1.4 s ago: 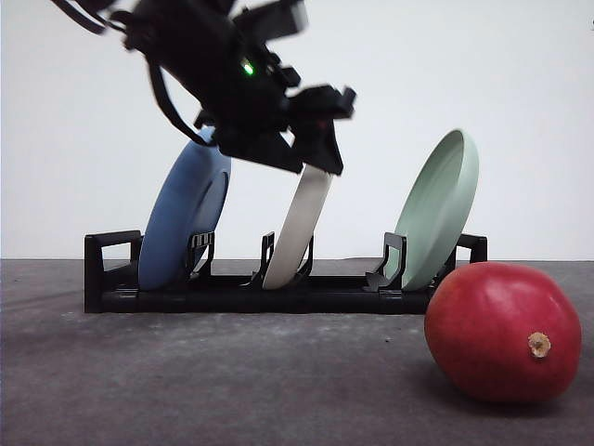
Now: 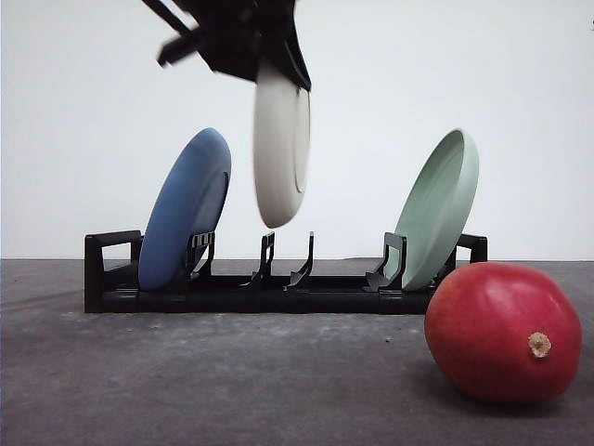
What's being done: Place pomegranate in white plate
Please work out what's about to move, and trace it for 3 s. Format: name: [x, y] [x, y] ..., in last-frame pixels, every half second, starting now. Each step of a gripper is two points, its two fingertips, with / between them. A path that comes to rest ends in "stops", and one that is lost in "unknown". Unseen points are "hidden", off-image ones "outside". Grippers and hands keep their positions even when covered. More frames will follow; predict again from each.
white plate: [281, 141] [204, 152] [154, 183] [173, 247] [205, 301] [203, 335] [201, 355]
robot's left gripper: [317, 93]/[317, 93] [263, 45]/[263, 45] [182, 159]/[182, 159] [193, 276]/[193, 276] [199, 341]/[194, 367] [213, 313]/[210, 376] outside/[22, 120]

